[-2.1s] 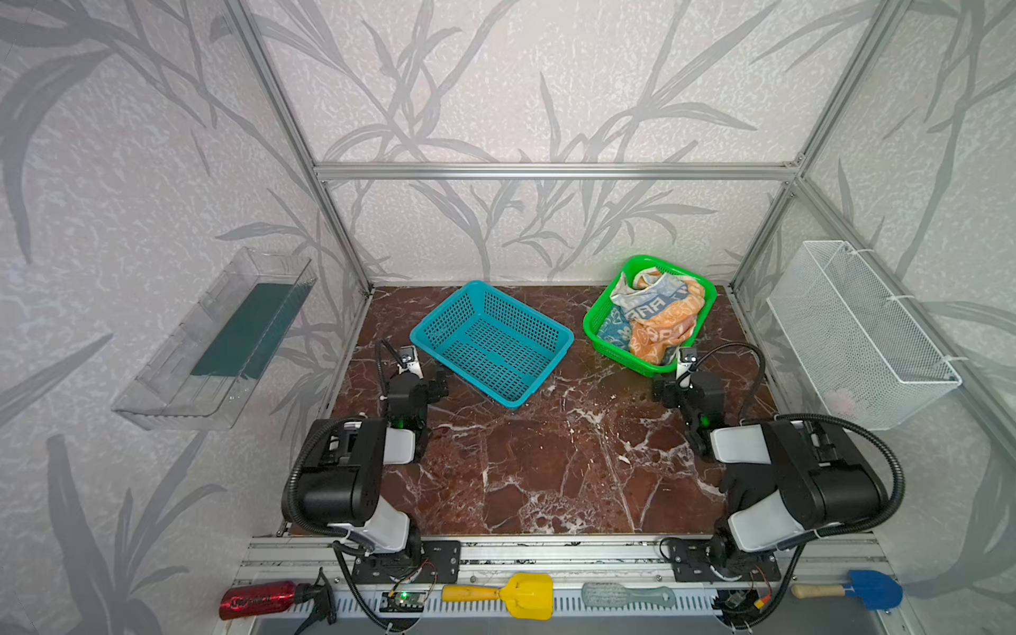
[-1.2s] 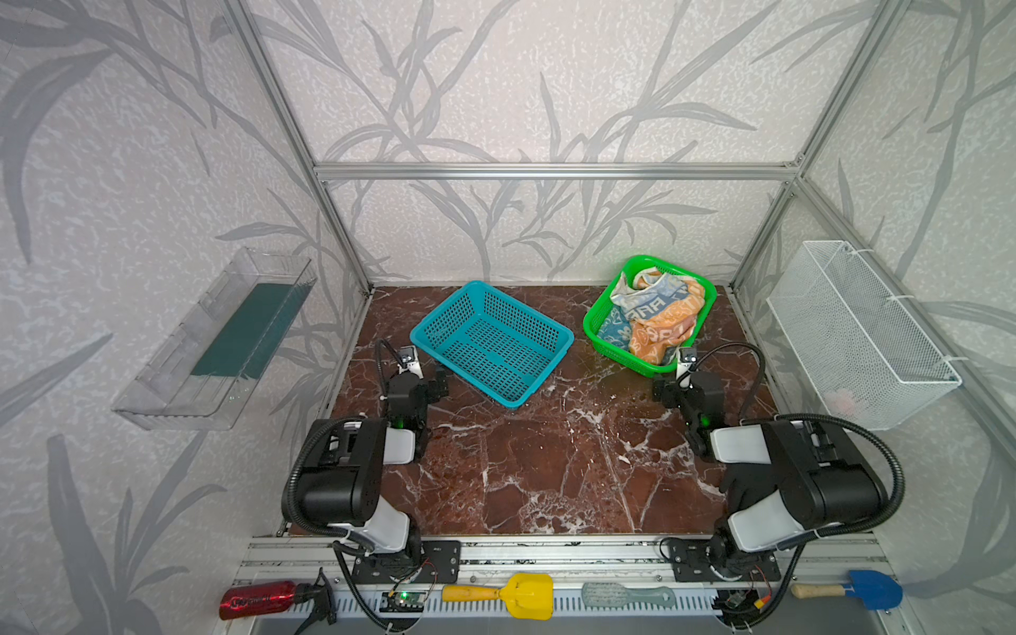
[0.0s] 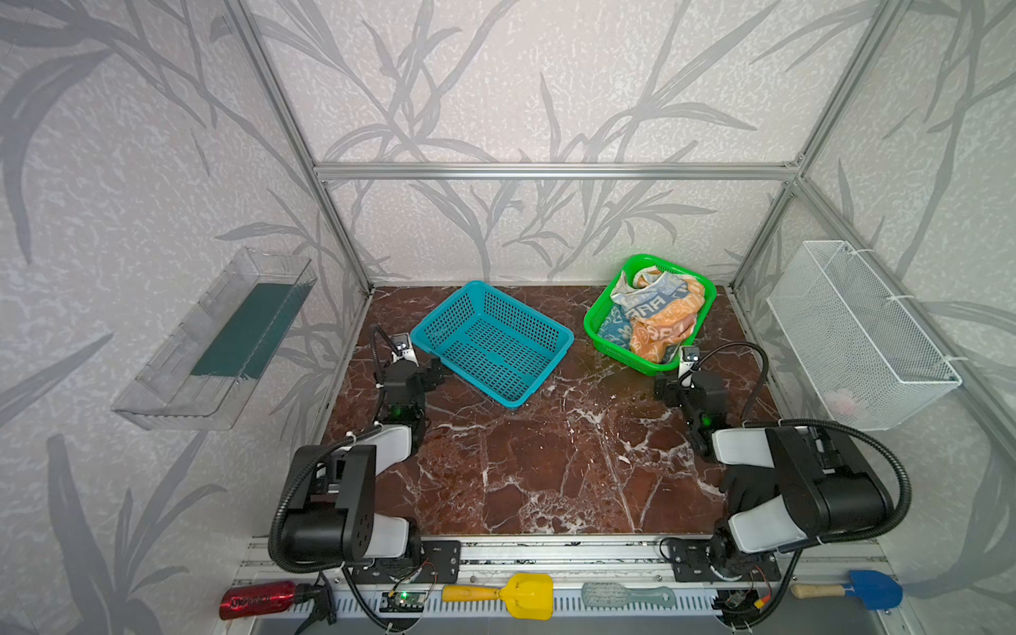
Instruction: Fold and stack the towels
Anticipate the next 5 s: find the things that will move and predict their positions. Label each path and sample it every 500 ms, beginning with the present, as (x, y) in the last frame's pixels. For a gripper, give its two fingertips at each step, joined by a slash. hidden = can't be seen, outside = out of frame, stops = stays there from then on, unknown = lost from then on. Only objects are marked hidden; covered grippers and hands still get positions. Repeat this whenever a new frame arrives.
teal plastic basket: (492, 341) (492, 341) (492, 341) (492, 341) (492, 341) (486, 340) (446, 356) (440, 348) (428, 331) (424, 323) (424, 321)
robot's left gripper: (393, 362)/(433, 355) (397, 363)/(439, 357) (392, 361)/(434, 346) (429, 362)/(469, 350) (439, 366)/(478, 353) (436, 369)/(476, 355) (433, 378)/(473, 364) (428, 379)/(469, 364) (419, 370)/(460, 353) (412, 372)/(450, 351) (422, 358)/(459, 338)
robot's right gripper: (660, 371)/(700, 371) (660, 371)/(701, 370) (690, 350)/(730, 368) (601, 362)/(638, 370) (553, 370)/(584, 377) (528, 366)/(545, 369) (511, 342)/(517, 342) (506, 336)/(512, 337) (494, 321)/(500, 323) (491, 317)/(496, 319) (484, 314)/(499, 320)

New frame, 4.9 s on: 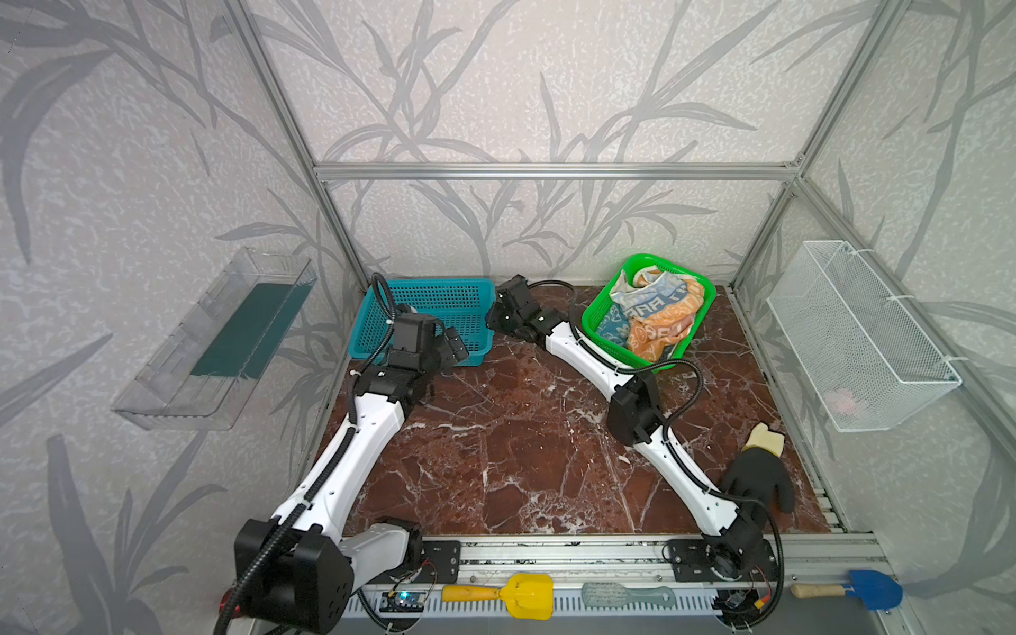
green plastic basket: (649, 314) (649, 314) (649, 314) (649, 314) (649, 314) (649, 314) (649, 314) (651, 314) (655, 314) (661, 315) (670, 316)
orange bunny-print towel: (665, 321) (665, 321) (662, 327) (657, 333) (656, 333) (656, 331) (657, 328) (660, 325) (670, 322) (681, 320) (692, 317)
robot's left gripper: (421, 359)/(459, 339) (427, 356)/(466, 337) (508, 299)/(548, 290) (579, 304)/(619, 304) (583, 309)/(623, 310) (579, 319)/(618, 321) (574, 323)/(612, 326) (564, 315)/(599, 316) (587, 315)/(620, 314) (605, 325)/(638, 323) (616, 351)/(649, 347)
robot's right gripper: (486, 314)/(497, 319) (495, 288)/(528, 297) (640, 283)/(679, 292) (658, 312)/(694, 322) (667, 317)/(696, 326) (667, 318)/(684, 324) (674, 323)/(676, 324) (685, 294)/(687, 295) (691, 284)/(693, 285) (707, 258)/(709, 258) (722, 244)/(724, 245)

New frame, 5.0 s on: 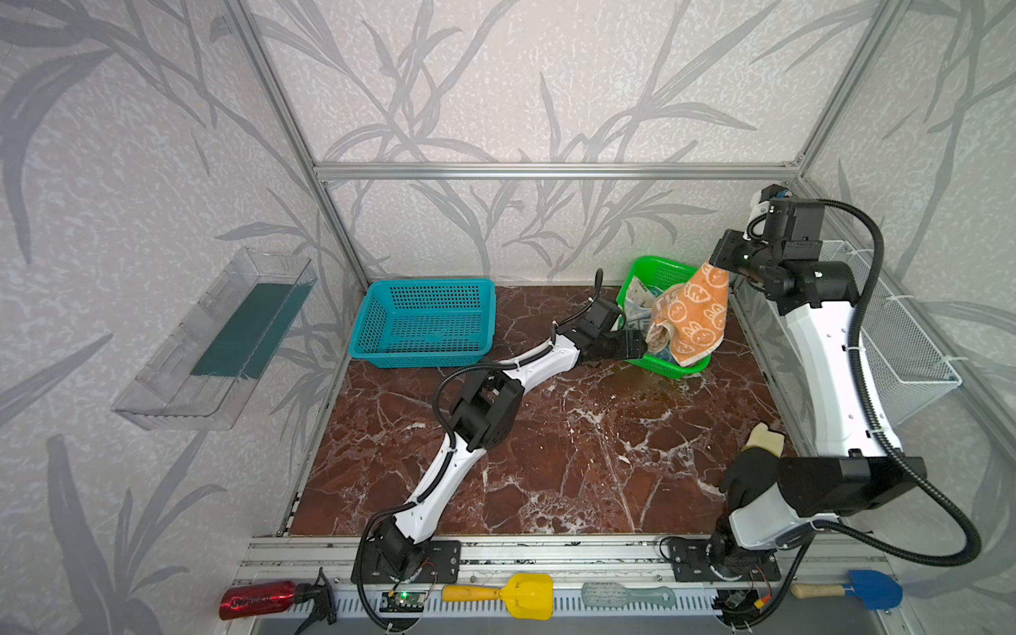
orange bunny-print towel: (692, 317) (693, 317) (651, 308) (573, 344) (578, 376) (573, 379) (577, 373) (582, 366) (586, 366) (595, 384) (598, 394)
robot's left gripper: (615, 351)/(648, 347) (611, 335)/(645, 329) (559, 317)/(594, 310) (507, 339)/(544, 329) (497, 372)/(534, 362) (475, 374)/(511, 358) (467, 373)/(502, 354) (465, 377)/(499, 357) (466, 381)/(499, 361) (511, 385)/(543, 366) (531, 397)/(564, 380)
robot's right gripper: (721, 244)/(724, 245) (728, 245)/(730, 246) (656, 245)/(658, 245) (597, 283)/(599, 283) (596, 361)/(614, 361) (555, 395)/(586, 383) (540, 416)/(559, 405) (548, 416)/(559, 410) (557, 406)/(560, 405) (622, 406)/(625, 405) (613, 406)/(616, 405)

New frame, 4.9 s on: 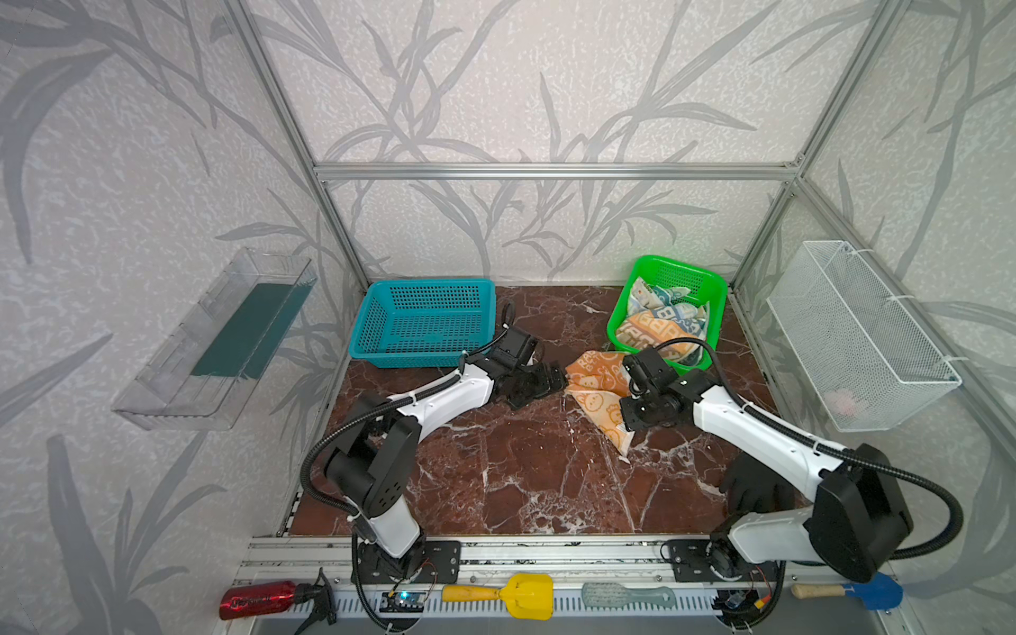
orange bunny-print towel: (602, 392) (582, 403) (568, 404) (572, 398) (574, 394) (572, 392) (561, 386) (545, 389) (544, 383) (540, 382) (535, 383)
robot's left gripper: (534, 399)/(567, 383) (475, 384)/(505, 360) (502, 412)/(535, 395) (510, 436)/(540, 427) (519, 436)/(534, 433) (530, 427)/(532, 426) (527, 411)/(529, 411) (508, 427)/(509, 427) (506, 418)/(507, 418) stops
robot's right gripper: (629, 416)/(632, 416) (528, 407)/(535, 405) (563, 398)/(594, 391) (599, 420)/(635, 417) (601, 419)/(636, 420) (592, 418)/(619, 422) (588, 385)/(590, 385) (553, 368)/(568, 366) (557, 402)/(583, 401) (550, 394)/(554, 394) (541, 363)/(547, 360)

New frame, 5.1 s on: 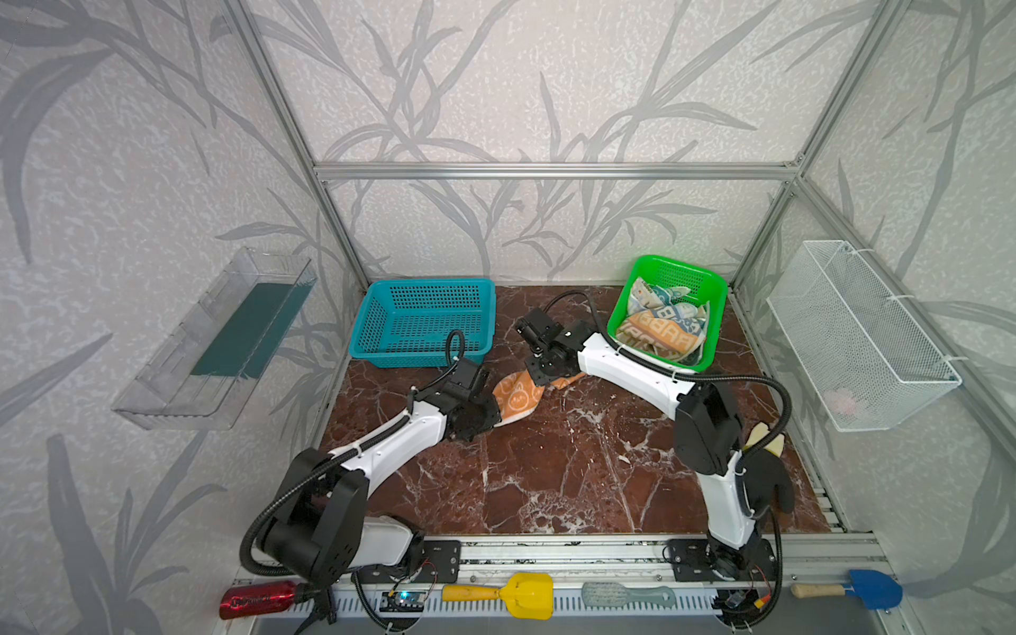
orange bunny-print towel: (525, 391) (518, 387) (511, 368) (516, 379) (522, 391) (527, 402) (526, 402) (525, 402) (525, 394) (548, 353) (569, 339)
robot's left gripper: (491, 422)/(493, 421) (480, 405)/(481, 405) (513, 325)/(514, 324) (546, 298)/(548, 297) (520, 389)/(521, 388) (498, 370)/(499, 369) (498, 371)/(499, 370) (498, 371)/(500, 370) (496, 363)/(497, 363) (497, 282)/(499, 281) (505, 265)/(507, 265)
robot's right gripper: (539, 373)/(552, 366) (545, 402)/(572, 393) (551, 400)/(579, 395) (553, 388)/(583, 377) (564, 397)/(597, 391) (546, 423)/(574, 414) (548, 404)/(565, 401) (554, 408)/(559, 408) (562, 387)/(565, 386) (607, 303)/(609, 302) (682, 301)/(684, 300)

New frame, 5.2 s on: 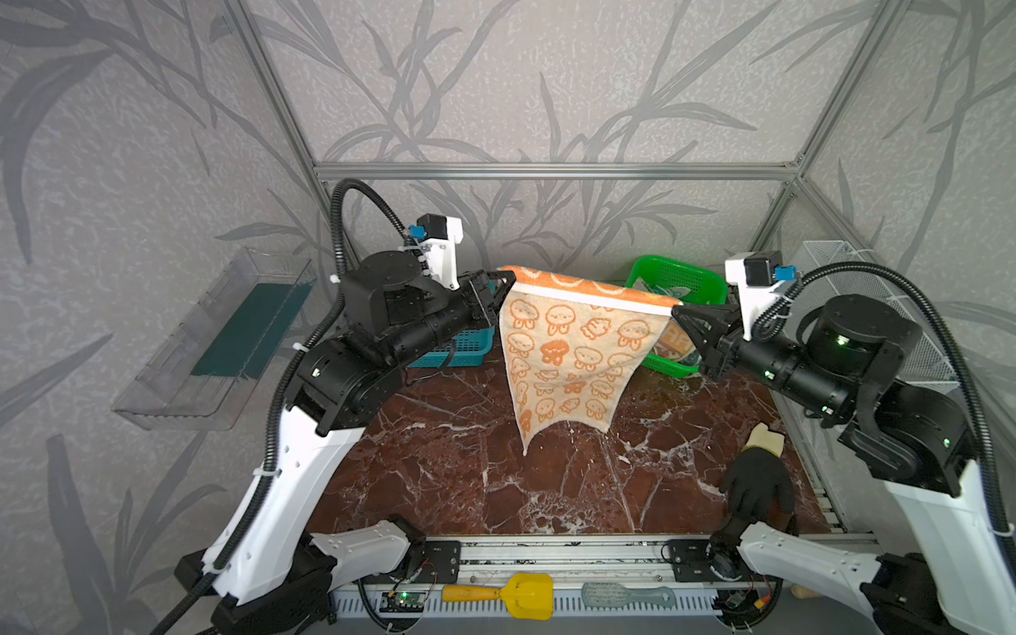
orange bunny-print towel: (573, 346) (575, 394) (573, 387) (572, 400) (572, 412) (565, 397) stops
robot's left gripper: (511, 276)/(513, 276) (520, 311)/(522, 310) (523, 315)/(525, 314) (531, 381)/(532, 381) (523, 417)/(525, 417) (516, 388)/(518, 388) (519, 367)/(520, 366) (515, 421)/(516, 421) (517, 420)/(518, 420) (518, 408)/(520, 407) (521, 426)/(522, 426)
robot's right gripper: (673, 307)/(676, 306) (631, 310)/(634, 310) (618, 316)/(620, 316) (627, 389)/(629, 389) (613, 419)/(615, 420) (598, 396)/(600, 397) (605, 373)/(607, 373) (608, 424)/(610, 424) (609, 424)/(610, 424) (609, 418)/(611, 419) (610, 428)/(612, 428)

